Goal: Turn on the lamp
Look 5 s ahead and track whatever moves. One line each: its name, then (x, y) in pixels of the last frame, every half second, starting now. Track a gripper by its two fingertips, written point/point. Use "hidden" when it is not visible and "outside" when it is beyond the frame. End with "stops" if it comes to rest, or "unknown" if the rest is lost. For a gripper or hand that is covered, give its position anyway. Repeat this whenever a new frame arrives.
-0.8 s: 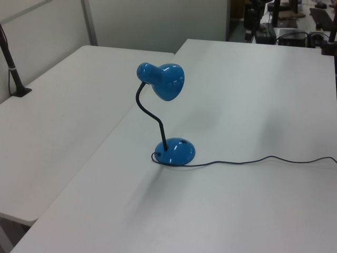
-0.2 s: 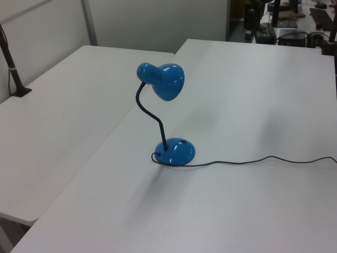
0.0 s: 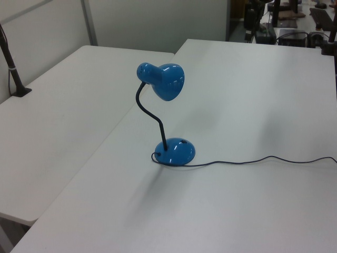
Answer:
gripper: (255, 31)/(248, 40) (253, 34)/(251, 44) (250, 56)/(255, 65) (232, 93)/(232, 95) (206, 121)/(206, 122) (189, 131)/(188, 132) (185, 138)/(185, 138) (183, 140)/(183, 140) (181, 140)/(181, 140) (181, 141)/(180, 141) (180, 143)/(180, 143)

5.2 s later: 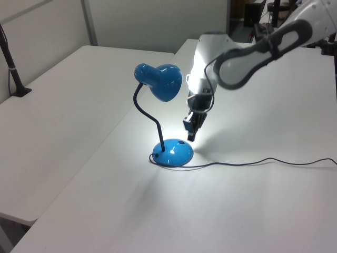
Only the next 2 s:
gripper: (191, 141)/(191, 141) (222, 106)/(221, 107) (245, 52)/(238, 61) (252, 35)/(246, 44) (251, 32)/(246, 42)

